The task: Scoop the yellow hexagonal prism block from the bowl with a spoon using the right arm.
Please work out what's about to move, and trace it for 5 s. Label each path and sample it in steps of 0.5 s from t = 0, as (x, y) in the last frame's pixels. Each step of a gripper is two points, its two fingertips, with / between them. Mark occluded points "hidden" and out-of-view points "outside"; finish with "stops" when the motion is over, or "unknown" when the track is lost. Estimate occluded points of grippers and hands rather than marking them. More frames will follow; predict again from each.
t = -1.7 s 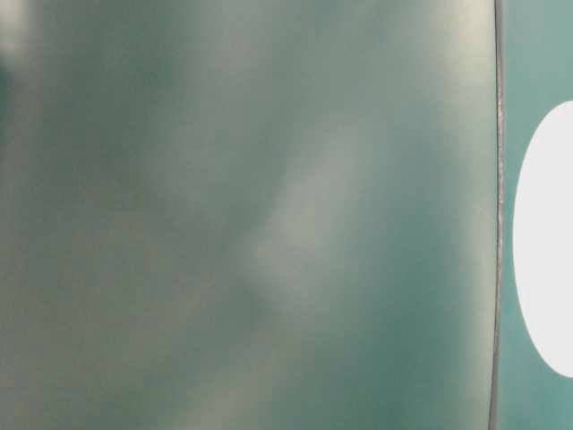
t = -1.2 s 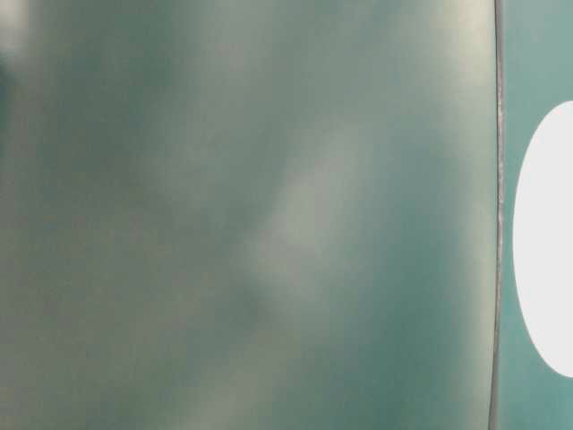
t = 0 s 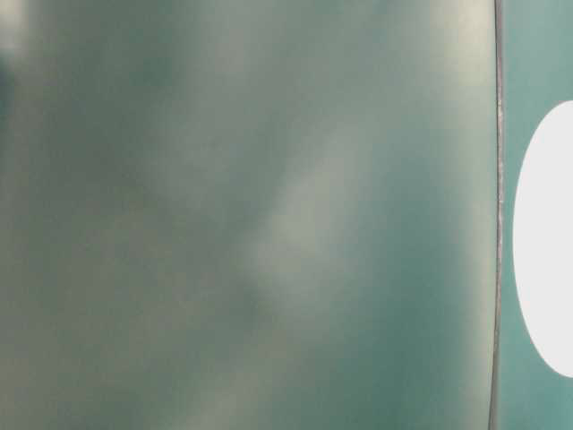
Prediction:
red plastic spoon: hidden hidden hidden hidden hidden hidden hidden (523, 63) (513, 79) (497, 105) (508, 124)
robot's right gripper: outside outside outside outside outside outside outside outside outside/(437, 17) (434, 68)/(434, 73) (490, 102)/(485, 100)

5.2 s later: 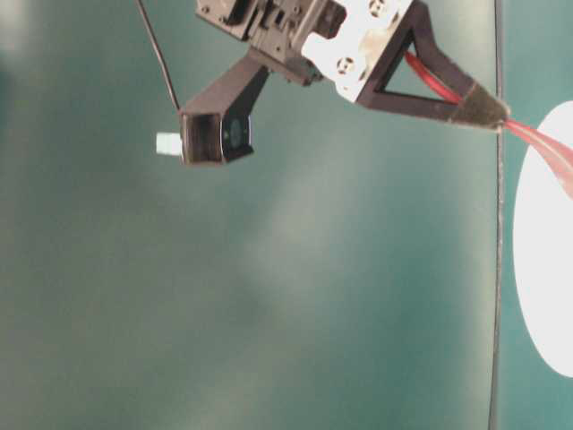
red plastic spoon: (517, 129) (512, 121) (507, 112) (505, 107) (508, 127) (507, 156) (512, 183) (518, 209) (519, 227) (519, 225) (519, 205)
robot's right gripper: (504, 108)/(499, 105) (514, 106)/(508, 103) (525, 105)/(519, 100) (538, 107)/(531, 98) (556, 136)/(547, 123) (548, 179)/(540, 162) (529, 205)/(523, 186) (512, 230)/(508, 209) (502, 240)/(500, 218) (507, 241)/(504, 219) (533, 233)/(526, 212)

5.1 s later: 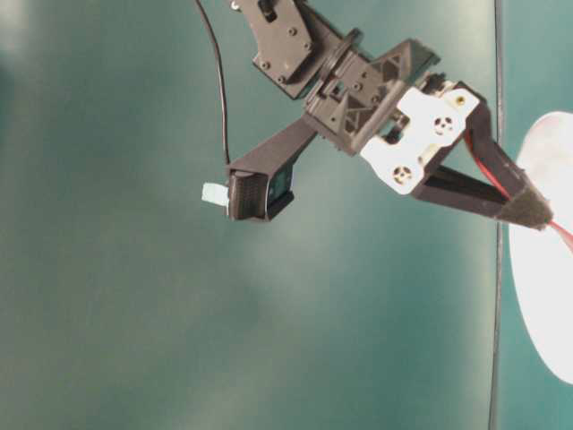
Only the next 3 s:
red plastic spoon: (519, 202) (524, 178) (527, 174) (509, 194) (468, 196) (377, 184) (365, 179)
yellow hexagonal block: hidden hidden hidden hidden (473, 269) (376, 258) (364, 256)
robot's right gripper: (536, 231)/(529, 210) (550, 216)/(542, 196) (551, 212)/(543, 194) (494, 193)/(495, 177) (446, 165)/(452, 154) (339, 148)/(357, 142) (332, 147)/(350, 141)

